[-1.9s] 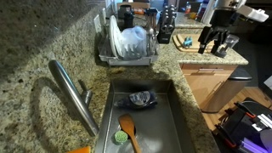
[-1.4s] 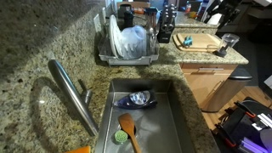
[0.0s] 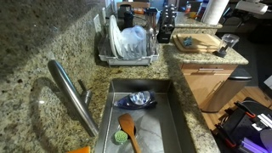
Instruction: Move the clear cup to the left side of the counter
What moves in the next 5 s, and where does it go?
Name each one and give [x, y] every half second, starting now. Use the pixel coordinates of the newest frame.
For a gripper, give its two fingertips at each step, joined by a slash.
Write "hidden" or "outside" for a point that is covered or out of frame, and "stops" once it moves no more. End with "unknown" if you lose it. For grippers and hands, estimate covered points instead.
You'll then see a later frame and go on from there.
clear cup with dark base: [227, 45] [227, 45] [227, 45] [227, 45] [227, 45] [227, 45] [225, 45] [216, 39] [205, 35] [195, 42] [186, 50]
gripper: [237, 27]/[224, 24] [235, 30]/[222, 26] [227, 38]/[215, 34] [234, 31]/[220, 28] [232, 40]/[219, 37] [228, 43]/[218, 41] [221, 42]/[218, 41] [211, 34]/[209, 33] [199, 28]/[197, 28] [195, 33]/[192, 33] [178, 48]/[176, 48]

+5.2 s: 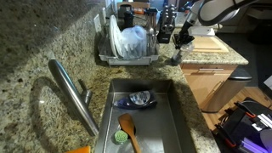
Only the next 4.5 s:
clear cup with dark base: [182, 54] [179, 55] [178, 55] [182, 54] [192, 55] [189, 62] [179, 62] stops
gripper: [178, 48]/[176, 48] [174, 52]/[172, 52] [174, 52]/[172, 52] [175, 53]/[174, 53] [188, 54]/[186, 55] [183, 60]/[181, 62] [173, 60]/[171, 61] [173, 60]/[171, 61] [176, 60]/[171, 63] [181, 55]/[170, 60]

